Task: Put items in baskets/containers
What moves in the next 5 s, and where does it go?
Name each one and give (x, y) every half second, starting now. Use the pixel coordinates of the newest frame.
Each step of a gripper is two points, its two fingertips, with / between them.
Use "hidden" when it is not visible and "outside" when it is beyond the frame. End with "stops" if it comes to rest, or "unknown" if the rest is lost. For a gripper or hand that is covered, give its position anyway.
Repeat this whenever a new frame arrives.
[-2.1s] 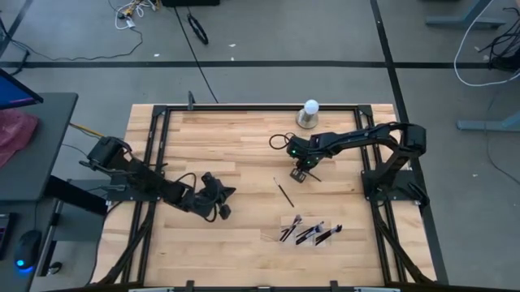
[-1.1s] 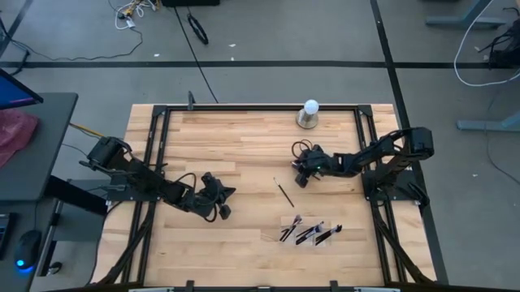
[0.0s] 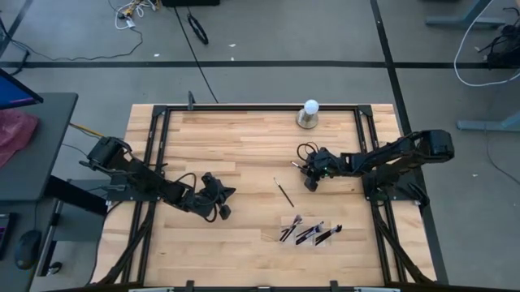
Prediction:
white-tipped black makeup brush: (306, 170) (306, 170) (307, 170) (306, 169) (304, 171) (301, 174) (292, 195) (287, 204) (282, 212) (266, 214) (266, 213)
robot's left gripper: (236, 189)/(236, 190) (236, 189)/(236, 190) (236, 189)/(236, 190) (236, 189)/(236, 190) (236, 189)/(236, 190) (242, 191)/(242, 192) (270, 204)/(271, 211) (289, 208)/(288, 223) (290, 217)/(290, 218) (282, 216)/(282, 217) (281, 214)/(281, 215)
robot's right gripper: (304, 173)/(306, 169) (302, 171)/(304, 167) (299, 167)/(301, 163) (299, 169)/(301, 165) (301, 167)/(301, 167) (291, 169)/(291, 169) (282, 191)/(282, 191) (275, 210)/(275, 210) (276, 213)/(276, 213) (290, 221)/(291, 210) (273, 215)/(276, 203)

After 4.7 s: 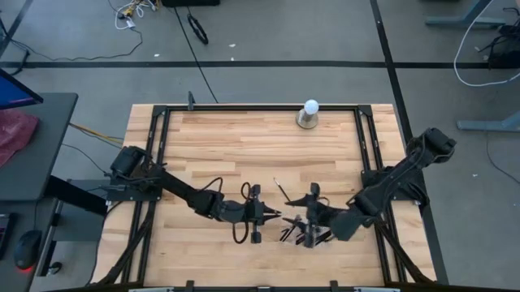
white-tipped black makeup brush: (266, 213) (266, 213) (284, 213) (319, 235) (313, 233) (308, 230) (307, 231) (308, 233) hidden hidden hidden
robot's left gripper: (281, 214)/(281, 215) (281, 213)/(281, 215) (282, 210)/(282, 218) (263, 207)/(265, 227) (254, 207)/(257, 226) stops
robot's right gripper: (283, 219)/(286, 204) (272, 213)/(274, 205) (277, 213)/(277, 212) (315, 233)/(315, 232) (310, 234)/(310, 234) (304, 225)/(304, 225) (301, 228)/(301, 227) (305, 227)/(308, 222) (298, 237)/(298, 236) (298, 227)/(298, 227) (303, 226)/(303, 226)

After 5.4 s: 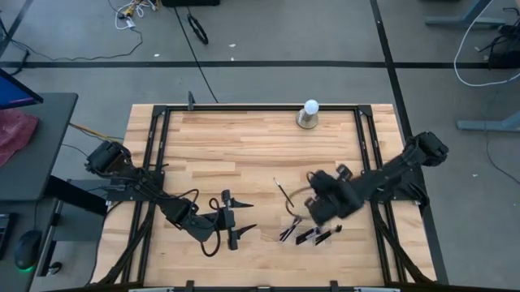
thin black makeup brush: (284, 192) (284, 192) (284, 192) (284, 192) (281, 193) (271, 202) (271, 219) (272, 221) (273, 221) (269, 218) (266, 213)
robot's left gripper: (254, 206)/(257, 224) (253, 206)/(256, 224) (253, 205)/(256, 223) (253, 205)/(256, 223) (246, 205)/(248, 222) (245, 206)/(246, 224) (258, 213)/(257, 232) (263, 221)/(260, 235) (262, 224)/(262, 228) (261, 218)/(261, 219) (261, 211)/(261, 212)
robot's right gripper: (318, 183)/(319, 182) (280, 190)/(285, 180) (279, 188)/(283, 181) (284, 187)/(284, 186) (276, 186)/(276, 186) (259, 199)/(259, 199) (263, 221)/(263, 220) (264, 222)/(263, 222) (264, 223)/(263, 222) (268, 219)/(267, 213) (260, 217)/(260, 207)

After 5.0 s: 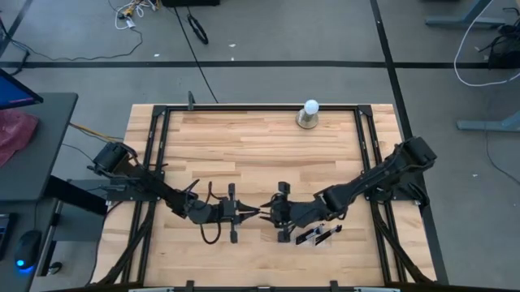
thin black makeup brush: (266, 213) (266, 213) (297, 213) (302, 229) (292, 229) (288, 228) (288, 230) hidden hidden (289, 230) (289, 230)
robot's left gripper: (261, 211)/(261, 212) (261, 210)/(261, 212) (254, 210)/(254, 225) stops
robot's right gripper: (261, 217)/(262, 207) (257, 214)/(257, 213) (290, 209)/(290, 208) (302, 228)/(302, 228) (290, 222)/(290, 221) (284, 222)/(286, 220) (283, 228)/(288, 221) (264, 228)/(264, 227) (286, 219)/(287, 219) (299, 206)/(299, 206) (314, 193)/(314, 193)

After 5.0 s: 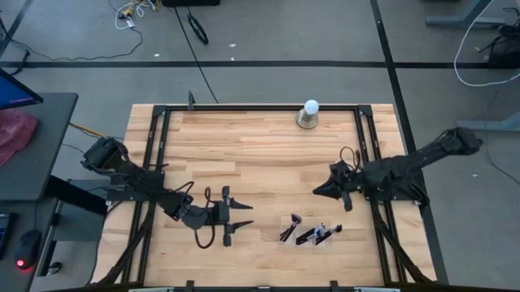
robot's left gripper: (253, 209)/(254, 222) (256, 200)/(258, 212) (256, 199)/(258, 211) (255, 183)/(257, 195) (242, 167)/(244, 178) (231, 160)/(233, 167) (210, 160)/(210, 160) (202, 165)/(202, 165) (204, 169)/(204, 170) (204, 162)/(204, 163) (205, 162)/(205, 163)
robot's right gripper: (314, 193)/(314, 193) (318, 179)/(318, 179) (329, 179)/(329, 179) (327, 180)/(327, 180) (324, 169)/(324, 169) stops

